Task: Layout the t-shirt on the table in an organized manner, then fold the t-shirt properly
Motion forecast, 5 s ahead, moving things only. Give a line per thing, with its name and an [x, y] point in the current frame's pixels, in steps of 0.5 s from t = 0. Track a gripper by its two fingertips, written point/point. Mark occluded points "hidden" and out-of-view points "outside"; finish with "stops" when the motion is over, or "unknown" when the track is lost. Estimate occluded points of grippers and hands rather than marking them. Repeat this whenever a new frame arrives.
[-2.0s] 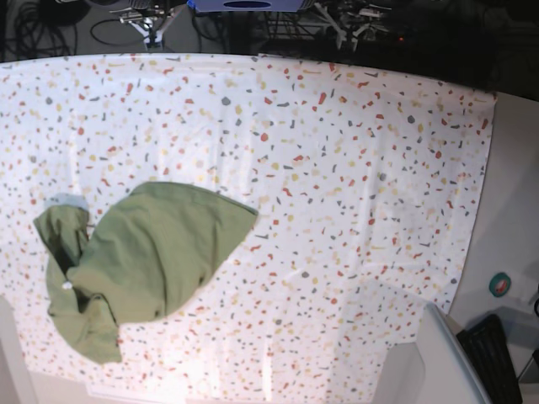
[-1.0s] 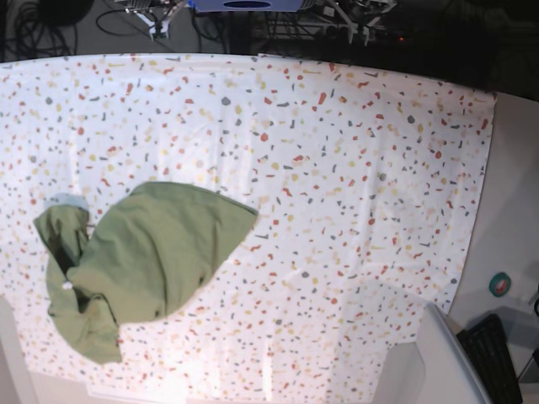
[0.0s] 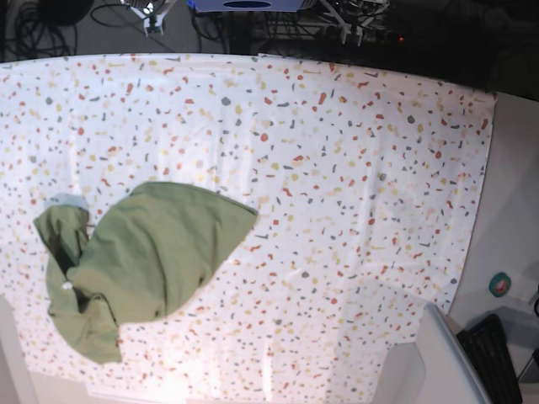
green t-shirt: [141, 263] [141, 263] [141, 263] [141, 263] [141, 263] [141, 263] [141, 263] [141, 263] [147, 260] [175, 247] [194, 236]
robot's left gripper: [356, 11]/[329, 8] [343, 10]/[343, 10] outside outside [384, 57]/[384, 57] [345, 175]/[326, 176] [261, 181]/[241, 178] [230, 202]/[211, 203] [236, 226]/[235, 226] [322, 225]/[322, 225] [352, 229]/[352, 229]
robot's right gripper: outside outside outside outside [38, 56]/[38, 56] [56, 209]/[38, 210] [71, 246]/[46, 241] [65, 239]/[42, 235] [57, 222]/[57, 222] [54, 202]/[54, 202] [76, 188]/[75, 188]

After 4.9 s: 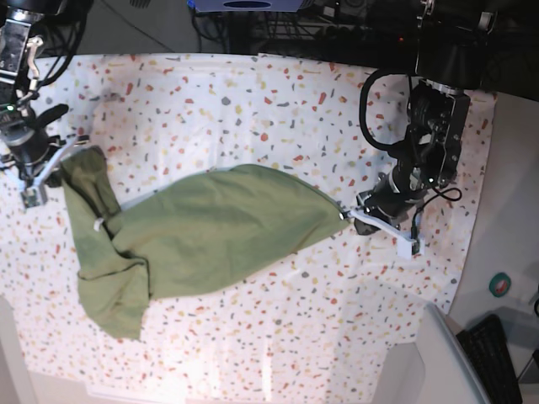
green t-shirt: [194, 236] [194, 236] [194, 236] [224, 239] [229, 239] [225, 238] [225, 238] [225, 238] [225, 238] [218, 230] [199, 228]
robot's left gripper: [355, 233]/[355, 233] [290, 207]/[278, 209] [251, 203]/[251, 203] [328, 216]/[327, 216] [339, 257]/[339, 257] [375, 195]/[340, 208] [340, 157]/[306, 163] [322, 184]/[290, 195] [360, 184]/[335, 204] [304, 182]/[302, 183] [343, 264]/[341, 265]
robot's right gripper: [59, 190]/[59, 190] [111, 217]/[85, 228] [92, 228]/[82, 230] [73, 245]/[72, 245] [72, 260]/[70, 260] [68, 206]/[43, 201] [94, 200]/[73, 191] [101, 191]/[100, 191] [97, 189]/[96, 189] [96, 189]/[95, 189] [45, 217]/[43, 217]

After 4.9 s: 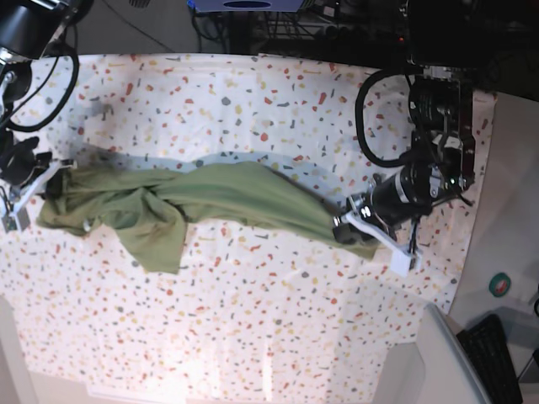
green t-shirt: [198, 206] [204, 289] [194, 210] [187, 207] [187, 210] [194, 219] [195, 220] [195, 220] [205, 214] stops
robot's left gripper: [342, 234]/[340, 234] [376, 331]/[375, 332] [346, 195]/[344, 196] [361, 249]/[359, 250] [338, 269]/[337, 271] [320, 268]/[300, 303] [362, 195]/[328, 210] [313, 202]/[277, 211] [303, 198]/[300, 199] [340, 225]/[338, 226] [330, 272]/[328, 275]
robot's right gripper: [56, 197]/[54, 197] [13, 259]/[11, 259] [53, 180]/[52, 180] [42, 189]/[41, 189] [55, 171]/[53, 171] [53, 195]/[52, 195] [53, 190]/[52, 190] [54, 191]/[53, 191] [53, 191]/[52, 191] [59, 179]/[58, 179] [60, 163]/[59, 163]

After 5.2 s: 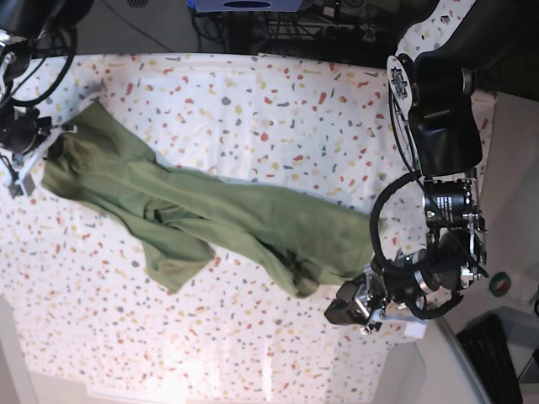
green t-shirt: [205, 210] [207, 214] [207, 214] [208, 213] [208, 213] [207, 218] [196, 245] [185, 271] [181, 276] [186, 257] [191, 239]
robot's left gripper: [341, 303]/[333, 317] [348, 254]/[323, 273] [361, 211]/[329, 218] [383, 164]/[350, 167] [399, 187]/[370, 200] [370, 222]/[348, 231] [389, 225]/[388, 226] [347, 346]/[346, 346] outside [326, 217]/[324, 217] [339, 207]/[326, 210]
robot's right gripper: [56, 160]/[55, 160] [57, 161]/[55, 161] [59, 157]/[57, 157] [73, 152]/[71, 152] [69, 154]/[68, 154] [69, 157]/[67, 157] [55, 172]/[54, 172] [18, 302]/[17, 302] outside [44, 200]/[42, 200] [44, 199]/[43, 199]

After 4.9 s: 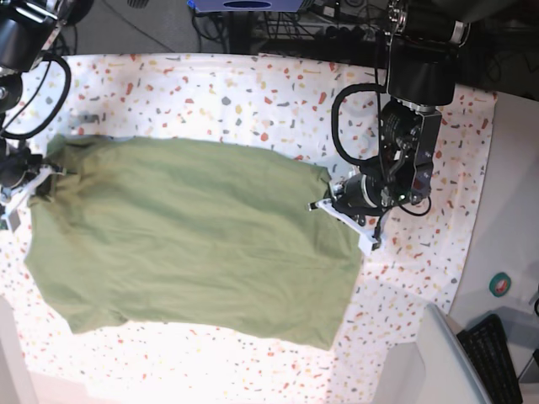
green t-shirt: [191, 239] [191, 239] [191, 239] [191, 245] [190, 244] [190, 242] [200, 228] [197, 225] stops
robot's left gripper: [330, 207]/[329, 208] [406, 186]/[365, 208] [322, 230]/[322, 230] [324, 241]/[324, 241] [372, 233]/[350, 244] [368, 179]/[339, 195] [367, 192]/[366, 192] [295, 216]/[294, 216] [298, 217]/[257, 226] [346, 235]/[320, 236] [326, 240]/[299, 239]
robot's right gripper: [44, 196]/[43, 196] [45, 200]/[44, 200] [45, 201]/[44, 201] [51, 199]/[50, 199] [22, 215]/[7, 209] [35, 215]/[20, 210] [38, 206]/[24, 200] stops

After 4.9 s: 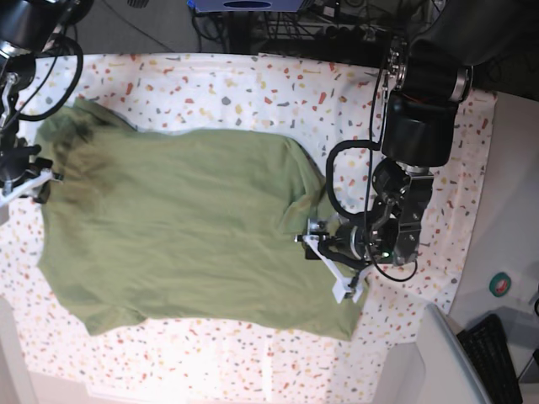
green t-shirt: [195, 225] [195, 225] [195, 225] [195, 225] [195, 225] [198, 224] [204, 220] [210, 217] [214, 219] [217, 225] [217, 225]
robot's left gripper: [334, 244]/[307, 243] [333, 231]/[300, 234] [325, 231]/[298, 234] [325, 227]/[299, 231] [317, 228]/[294, 231] [306, 238]/[304, 238] [358, 208]/[356, 208] [391, 149]/[390, 150] [395, 154]/[393, 155] [397, 159]/[395, 160] [387, 160]/[385, 160]
robot's right gripper: [41, 205]/[26, 200] [41, 204]/[26, 199] [41, 204]/[26, 199] [41, 204]/[26, 199] [41, 204]/[26, 199] [41, 204]/[26, 199] [40, 197]/[25, 191] [36, 175]/[22, 169] [61, 181]/[61, 181] [64, 228]/[64, 228] [56, 137]/[39, 134]

